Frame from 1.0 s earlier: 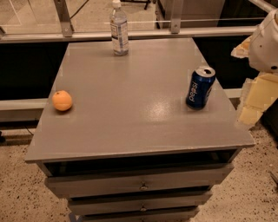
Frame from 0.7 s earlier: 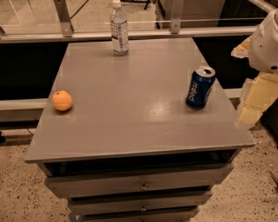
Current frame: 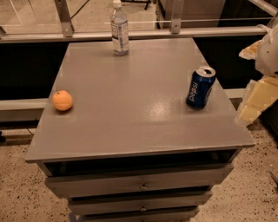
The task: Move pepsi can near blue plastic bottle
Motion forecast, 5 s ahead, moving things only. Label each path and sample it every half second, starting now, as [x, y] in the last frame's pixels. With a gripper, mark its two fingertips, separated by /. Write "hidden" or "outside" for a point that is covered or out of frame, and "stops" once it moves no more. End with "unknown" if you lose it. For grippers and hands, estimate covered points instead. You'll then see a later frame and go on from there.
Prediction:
blue pepsi can: [200, 88] [200, 88] [200, 88] [200, 88] [200, 88] [199, 82] [204, 68] [203, 70] [191, 65] [167, 51] [149, 40]
robot gripper with yellow padded fingers: [239, 122]/[240, 55] [229, 117]/[240, 56] [218, 112]/[233, 58] [206, 105]/[223, 61] [194, 99]/[213, 63] [191, 89]/[208, 67] [195, 74]/[211, 54] [193, 76]/[209, 56] [182, 70]/[198, 52] [159, 56]/[174, 40] [142, 44]/[155, 30]

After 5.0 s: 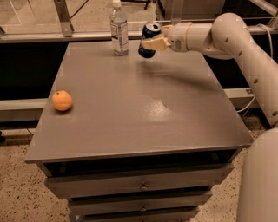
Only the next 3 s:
blue pepsi can: [149, 40] [144, 38] [140, 38] [139, 40] stops
robot gripper with yellow padded fingers: [142, 44]/[155, 30] [137, 42]/[149, 29] [132, 41]/[145, 29] [129, 46]/[145, 27] [125, 50]/[145, 24] [137, 49]/[159, 21] [166, 45]/[190, 14]

